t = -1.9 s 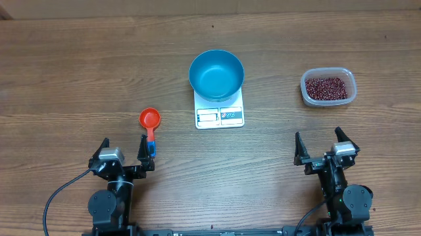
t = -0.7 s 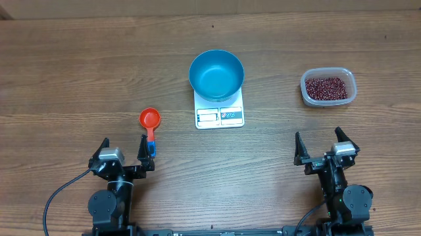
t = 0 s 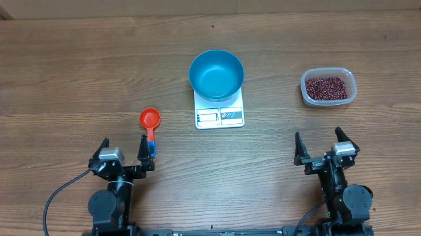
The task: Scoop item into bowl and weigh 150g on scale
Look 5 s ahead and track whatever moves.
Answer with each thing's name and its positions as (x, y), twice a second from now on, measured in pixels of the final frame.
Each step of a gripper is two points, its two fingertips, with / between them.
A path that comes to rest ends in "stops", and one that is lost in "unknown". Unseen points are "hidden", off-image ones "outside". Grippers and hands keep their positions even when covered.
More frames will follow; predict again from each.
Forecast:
robot's left gripper: (109, 140)/(144, 137) (109, 140)/(144, 137) (109, 139)/(144, 137) (109, 139)/(144, 137) (110, 139)/(144, 137) (113, 145)/(147, 144) (115, 149)/(148, 147) (111, 134)/(145, 133) (109, 121)/(143, 120) (114, 120)/(147, 119) (116, 123)/(147, 122)

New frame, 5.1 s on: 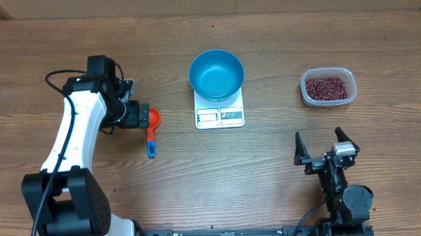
robot's left gripper: (117, 124)/(148, 123) (118, 123)/(149, 123) (119, 121)/(149, 121) (124, 125)/(153, 124) (122, 124)/(150, 123) (122, 121)/(150, 121) (122, 121)/(150, 121) (122, 121)/(150, 121) (128, 120)/(145, 120) (135, 119)/(140, 119) (140, 119)/(140, 119)

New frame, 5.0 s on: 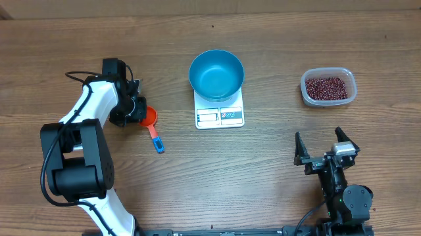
red scoop with blue handle: (151, 125) (150, 116) (159, 97) (164, 98) (170, 94) (178, 97) (185, 99) (193, 98) (206, 92) (228, 88) (240, 92)
robot's left gripper: (140, 119)/(140, 119) (138, 110)/(139, 110) (147, 96)/(147, 96) (149, 98)/(149, 98) (154, 99)/(154, 98) (163, 101)/(163, 101) (165, 104)/(166, 103) (179, 105)/(179, 105) (191, 100)/(191, 99) (212, 93)/(212, 93) (219, 101)/(219, 101)
robot's right gripper: (298, 134)/(335, 128) (298, 134)/(335, 128) (298, 134)/(335, 128) (298, 134)/(335, 128) (299, 133)/(335, 128) (293, 135)/(328, 128) (296, 134)/(325, 129) (293, 117)/(321, 113) (270, 106)/(287, 100) (270, 96)/(274, 107) (265, 103)/(270, 106)

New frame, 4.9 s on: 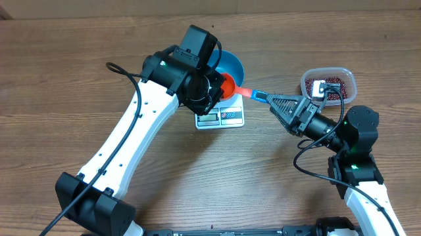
red scoop with blue handle: (237, 90) (248, 98) (253, 100) (254, 101) (254, 101) (256, 105) (272, 113) (292, 121) (304, 122) stops
robot's left gripper: (219, 98)/(219, 98) (232, 106)/(232, 106) (235, 107)/(235, 107) (235, 108)/(235, 108) (234, 109)/(234, 109) (220, 123)/(244, 95) (218, 119)/(248, 98) (210, 107)/(245, 103) (224, 102)/(224, 102) (219, 112)/(219, 112) (228, 120)/(228, 120)
robot's right gripper: (267, 99)/(271, 105) (263, 107)/(268, 106) (264, 107)/(266, 106) (264, 107)/(266, 106) (265, 107)/(265, 107) (265, 109)/(265, 109) (275, 118)/(275, 118) (297, 122)/(297, 122) (306, 124)/(306, 124) stops

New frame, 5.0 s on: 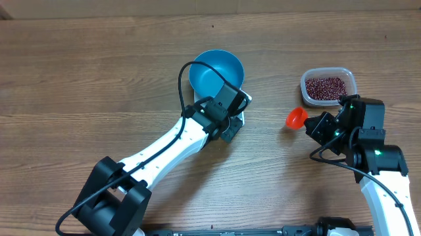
robot's left gripper: (227, 120)/(227, 120) (224, 117)/(224, 117) (224, 117)/(224, 117) (223, 115)/(223, 116) (223, 115)/(223, 115) (222, 116)/(222, 116) (217, 111)/(217, 111) (194, 103)/(226, 117) (191, 107)/(225, 120) (188, 105)/(223, 116) (187, 104)/(222, 116)

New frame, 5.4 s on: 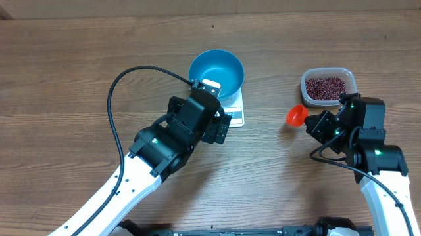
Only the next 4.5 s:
red scoop with blue handle: (307, 120) (307, 119) (307, 120) (325, 107) (344, 94) (346, 79) (352, 73) (359, 78) (358, 83) (353, 87)
robot's right gripper: (307, 121)/(307, 121) (307, 120)/(307, 120) (307, 121)/(307, 121) (310, 121)/(310, 121) (339, 99)/(339, 99) (346, 77)/(346, 77) (341, 72)/(342, 72) (361, 82)/(361, 82) (356, 82)/(356, 82) (349, 88)/(349, 88)

